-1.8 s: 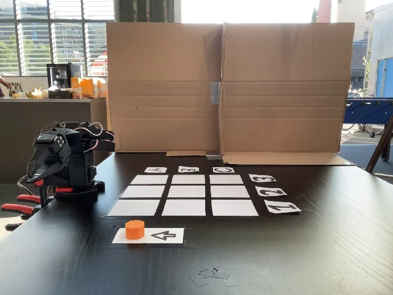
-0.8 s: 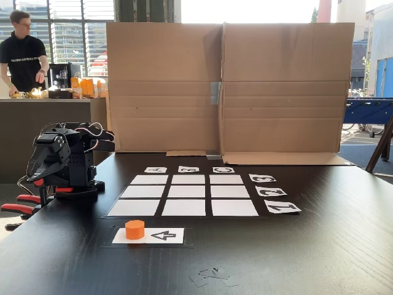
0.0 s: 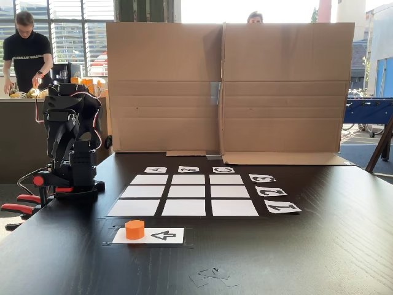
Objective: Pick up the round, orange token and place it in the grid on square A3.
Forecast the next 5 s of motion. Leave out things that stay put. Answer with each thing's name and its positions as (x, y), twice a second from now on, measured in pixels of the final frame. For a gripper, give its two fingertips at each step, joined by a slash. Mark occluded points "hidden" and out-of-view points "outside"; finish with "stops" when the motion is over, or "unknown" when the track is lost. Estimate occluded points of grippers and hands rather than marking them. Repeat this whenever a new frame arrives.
orange token: (135, 230) (135, 230) (135, 230) (135, 230) (135, 230) (135, 230) (135, 230) (131, 231) (130, 218) (137, 190) (149, 169)
black robot gripper: (55, 171)/(55, 168) (66, 159)/(69, 158) (87, 165)/(109, 149) (103, 177)/(132, 163) (109, 204)/(142, 198) (119, 221)/(154, 218) (123, 227)/(160, 225) (121, 229)/(147, 229) (121, 218)/(141, 217) (128, 191)/(147, 187) (143, 171)/(155, 166)

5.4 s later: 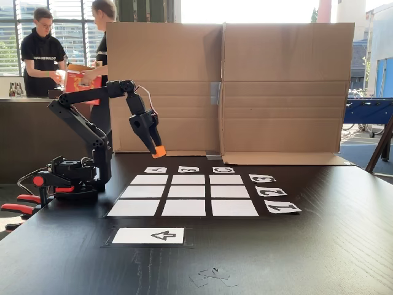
orange token: (159, 152) (156, 158) (153, 164) (149, 173) stops
black robot gripper: (155, 154)/(161, 149) (153, 160)/(157, 155) (152, 167)/(154, 163) (147, 175)/(150, 172) (148, 179)/(148, 172) (162, 144)/(166, 127) (179, 101)/(189, 71) (85, 66)/(88, 49) (32, 119)/(33, 113) (19, 165)/(19, 159) (20, 176)/(20, 170)

